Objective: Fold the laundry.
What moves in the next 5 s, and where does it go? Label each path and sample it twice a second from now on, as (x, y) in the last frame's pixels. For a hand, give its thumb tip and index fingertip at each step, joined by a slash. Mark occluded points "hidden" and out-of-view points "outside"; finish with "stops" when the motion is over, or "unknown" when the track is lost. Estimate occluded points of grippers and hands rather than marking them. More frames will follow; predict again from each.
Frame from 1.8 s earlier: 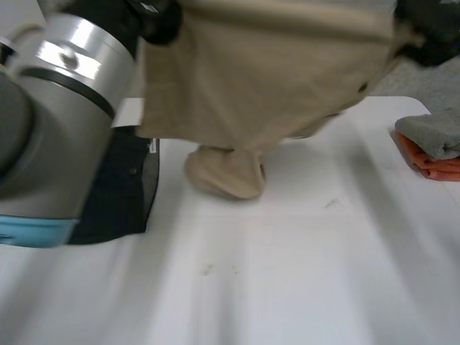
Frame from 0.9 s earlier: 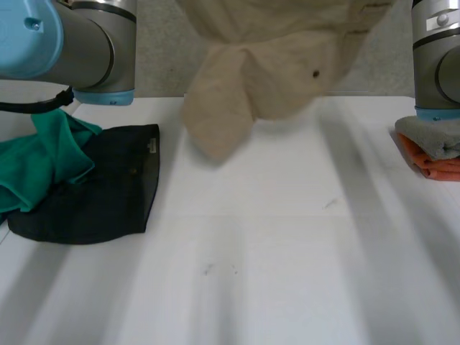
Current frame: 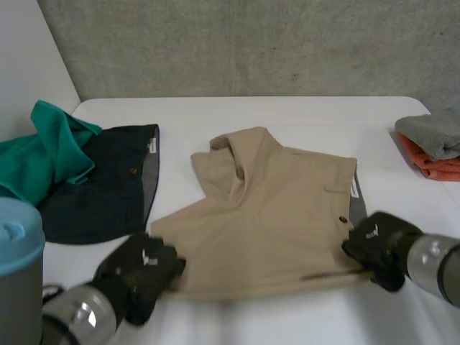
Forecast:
khaki shorts: (266, 224) (252, 248) (252, 248) (251, 247) (250, 243) (249, 236) (250, 231) (251, 228) (253, 221) (259, 186) (258, 178)
left robot hand: (164, 291)/(180, 273) (165, 255)/(206, 184) (201, 181)/(223, 150) (200, 181)/(211, 165) (184, 179)/(196, 159) (167, 187)/(182, 151) (177, 275)/(195, 237) (197, 332)/(212, 307) (205, 312)/(217, 293) (199, 173)/(206, 156) (202, 140)/(209, 125)
right robot hand: (368, 273)/(346, 252) (374, 290)/(353, 269) (370, 293)/(348, 272) (370, 293)/(349, 272) (369, 290)/(348, 268) (366, 280)/(346, 256) (359, 262)/(342, 233) (354, 250)/(342, 221) (354, 243)/(345, 214) (341, 172)/(330, 149) (359, 151)/(351, 110)

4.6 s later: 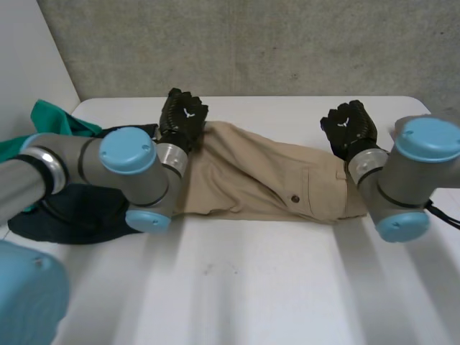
khaki shorts: (260, 178) (257, 178) (257, 180) (257, 180) (257, 183) (264, 183) (272, 183) (276, 185) (275, 191) (275, 194) (283, 182)
left robot hand: (197, 140)/(203, 124) (203, 140)/(211, 125) (211, 138)/(219, 122) (206, 144)/(214, 127) (185, 151)/(209, 88) (184, 161)/(207, 95) (182, 171)/(204, 103) (199, 183)/(219, 118) (242, 198)/(259, 143) (245, 189)/(270, 131) (243, 193)/(281, 127)
right robot hand: (338, 155)/(326, 134) (364, 149)/(358, 104) (330, 169)/(327, 131) (344, 158)/(344, 135) (351, 200)/(336, 142) (308, 205)/(294, 165) (264, 211)/(252, 188) (255, 211)/(243, 189) (300, 203)/(286, 159) (318, 191)/(299, 136) (317, 179)/(300, 133)

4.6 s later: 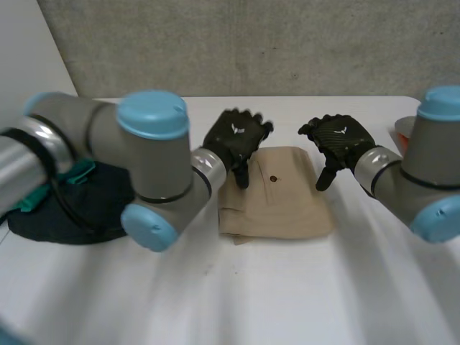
khaki shorts: (275, 194) (285, 179) (296, 164) (345, 147) (403, 130) (450, 118) stops
green towel: (37, 157) (37, 157) (37, 157) (37, 157) (37, 157) (37, 157) (38, 157) (39, 157) (39, 160) (39, 161) (114, 175)
left robot hand: (243, 186)/(270, 127) (243, 195)/(283, 127) (243, 203)/(296, 127) (240, 201)/(296, 123) (236, 196)/(292, 118) (234, 192)/(289, 114) (152, 172)/(187, 117) (60, 148)/(71, 120) (74, 97)/(82, 61) (62, 138)/(70, 113) (103, 165)/(116, 130)
right robot hand: (320, 188)/(300, 132) (317, 176)/(300, 133) (314, 164)/(300, 133) outside outside outside outside (346, 210)/(318, 149) (351, 210)/(324, 149) (352, 212)/(325, 152) (355, 210)/(329, 148)

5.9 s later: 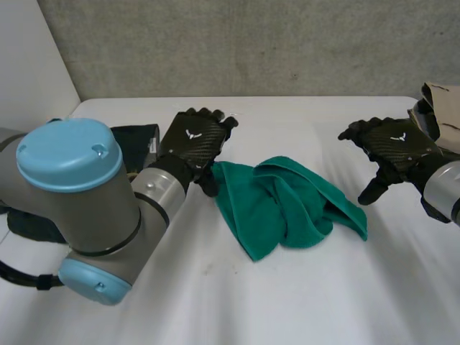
green towel: (283, 205) (280, 205) (299, 176) (324, 140) (287, 155) (243, 132) (238, 141) (222, 163) (202, 169) (196, 170) (190, 171)
left robot hand: (213, 193)/(236, 123) (232, 217)/(249, 161) (233, 203)/(247, 151) (231, 188)/(240, 131) (230, 163)/(238, 133) (157, 78)/(164, 53) (165, 63)/(171, 38) (157, 57)/(161, 35) (130, 46)/(132, 28) (128, 55)/(131, 36) (127, 63)/(130, 45)
right robot hand: (362, 201)/(340, 137) (318, 205)/(297, 153) (325, 140)/(315, 118) (340, 79)/(325, 56) (346, 97)/(334, 73) (381, 79)/(377, 61) (363, 111)/(359, 72) (390, 170)/(384, 110) (392, 178)/(382, 122) (287, 213)/(272, 174) (183, 248)/(162, 226)

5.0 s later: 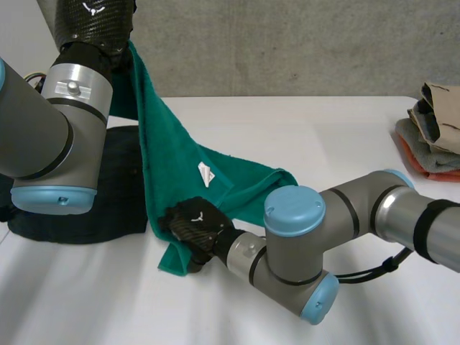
green towel: (190, 171) (228, 119) (265, 67) (277, 72) (252, 162) (252, 149) (248, 144) (244, 149) (253, 171) (265, 197) (264, 137)
left robot hand: (127, 63)/(130, 45) outside outside outside (177, 164)/(186, 142) (170, 127)/(176, 104) (160, 127)/(167, 105) (151, 131)/(157, 109) (154, 164)/(163, 143) (160, 204)/(172, 184) (148, 109)/(156, 91)
right robot hand: (183, 248)/(162, 226) outside outside outside (336, 214)/(322, 180) (341, 226)/(333, 184) (353, 183)/(355, 170) (339, 201)/(338, 182) (355, 206)/(347, 186) (378, 208)/(361, 189) (384, 111)/(374, 93)

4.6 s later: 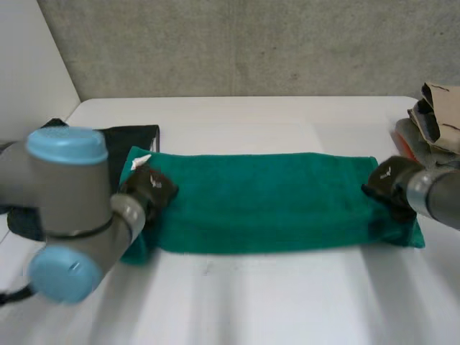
green towel: (267, 203) (263, 143) (255, 172) (275, 217) (274, 212) (255, 183) (244, 150) (256, 114) (247, 85) (260, 188) (273, 216)
left robot hand: (161, 212)/(174, 193) (149, 124)/(157, 106) (155, 201)/(164, 180) (143, 239)/(155, 219) (127, 222)/(138, 201) (64, 170)/(72, 145) (50, 89)/(55, 64) (112, 83)/(120, 68) (109, 81)/(116, 67) (125, 192)/(135, 172) (122, 200)/(134, 181)
right robot hand: (382, 208)/(364, 190) (381, 126)/(370, 108) (364, 203)/(349, 183) (404, 237)/(387, 218) (395, 211)/(380, 193) (395, 216)/(381, 198) outside (399, 78)/(387, 65) (394, 77)/(383, 64) (388, 189)/(372, 169) (403, 200)/(387, 181)

